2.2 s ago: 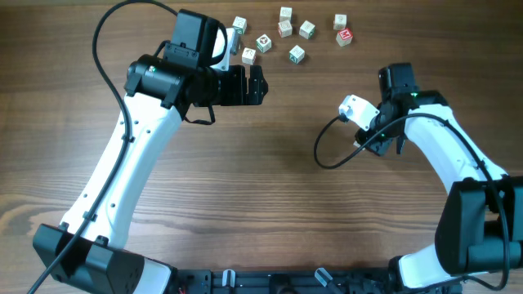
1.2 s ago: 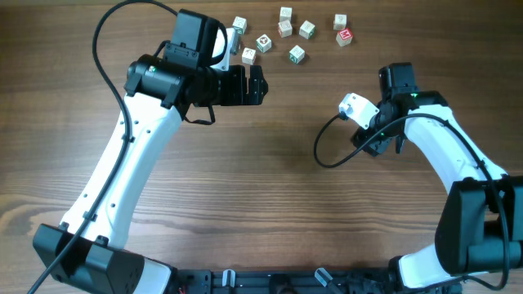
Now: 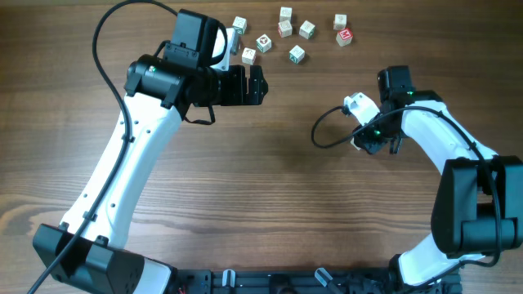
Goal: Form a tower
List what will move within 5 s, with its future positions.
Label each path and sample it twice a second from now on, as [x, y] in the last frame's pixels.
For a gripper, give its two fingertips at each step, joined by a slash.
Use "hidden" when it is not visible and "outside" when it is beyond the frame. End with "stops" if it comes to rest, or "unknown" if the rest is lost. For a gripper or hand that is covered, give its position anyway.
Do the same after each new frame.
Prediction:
robot's right gripper: [358, 143]/[365, 137] [356, 140]/[367, 139] [347, 135]/[383, 131] [345, 116]/[375, 144] [361, 120]/[383, 153] [357, 121]/[373, 147] [358, 132]/[367, 148] [355, 128]/[369, 152] [350, 130]/[361, 149] [352, 131]/[363, 150] [352, 111]/[380, 138]

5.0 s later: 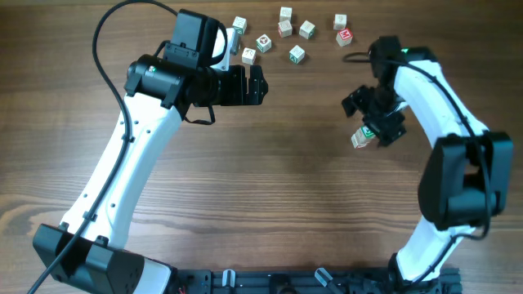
robot's right gripper: [351, 115]/[379, 142] [376, 119]/[379, 120] [392, 151]/[392, 151] [377, 147]/[377, 147] [371, 147]/[371, 147] [370, 161]/[370, 161] [371, 150]/[371, 150] [370, 147]/[370, 147] [369, 146]/[369, 146] [368, 145]/[368, 146] [369, 150]/[370, 150]

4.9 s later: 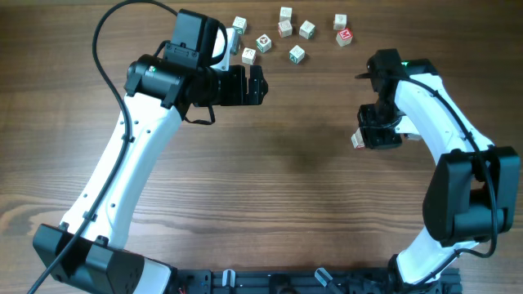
robot's right gripper: [368, 146]/[368, 146] [394, 143]/[397, 146] [386, 138]/[386, 139] [374, 134]/[374, 134] [375, 136]/[375, 136] [382, 127]/[382, 127] [373, 126]/[373, 126] [370, 125]/[371, 125] [369, 124]/[369, 125] [369, 125]/[369, 125] [382, 97]/[382, 97]

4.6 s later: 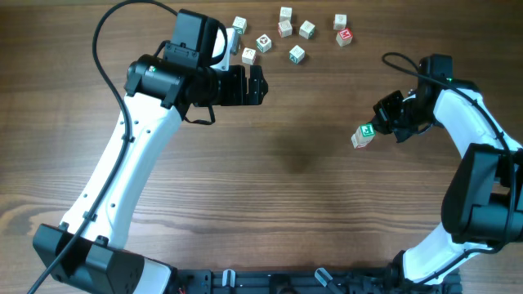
robot's right gripper: [369, 124]/[369, 124] [377, 95]/[377, 95] [344, 129]/[345, 129] [350, 142]/[351, 142] [354, 142]/[354, 142] [355, 142]/[355, 142] [346, 128]/[358, 132] [341, 124]/[377, 107] [352, 139]/[383, 130] [350, 138]/[375, 130] [347, 140]/[369, 135]

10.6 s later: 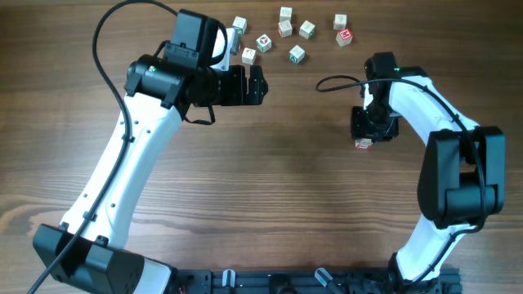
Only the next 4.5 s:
robot's right gripper: [355, 137]/[371, 139] [355, 138]/[371, 139] [355, 137]/[372, 139] [355, 121]/[373, 123] [370, 61]/[411, 62] [460, 223]/outside [420, 181]/[474, 174] [417, 186]/[459, 189] [393, 169]/[442, 165] [371, 151]/[412, 150]

